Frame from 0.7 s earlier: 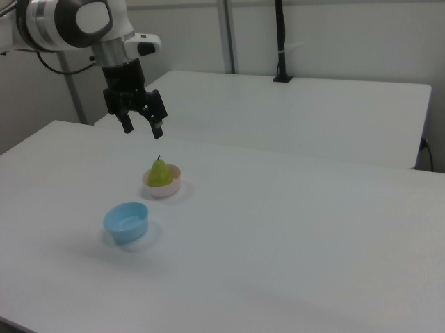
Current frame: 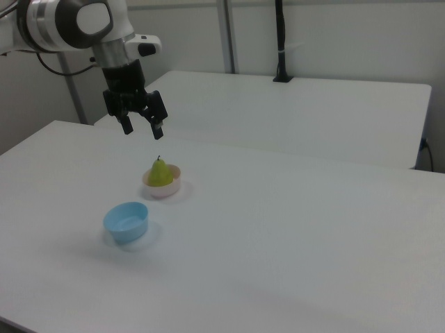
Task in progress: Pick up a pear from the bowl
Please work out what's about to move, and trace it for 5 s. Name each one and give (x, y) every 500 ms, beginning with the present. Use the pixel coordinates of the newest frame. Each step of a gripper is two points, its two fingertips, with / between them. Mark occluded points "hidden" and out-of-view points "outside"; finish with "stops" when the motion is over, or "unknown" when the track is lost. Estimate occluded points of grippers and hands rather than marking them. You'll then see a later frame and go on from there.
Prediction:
green pear: (161, 176) (161, 176) (161, 176) (161, 176) (161, 176) (161, 176) (162, 173) (165, 165) (171, 161) (188, 170) (205, 180)
gripper: (159, 137)/(132, 133) (166, 139)/(139, 134) (167, 155)/(141, 152) (175, 169)/(150, 165) (174, 174)/(149, 171) (173, 180)/(149, 177) (169, 177)/(154, 176) (167, 169)/(151, 168) (183, 162)/(167, 160) (215, 173)/(198, 171) (227, 187)/(210, 185)

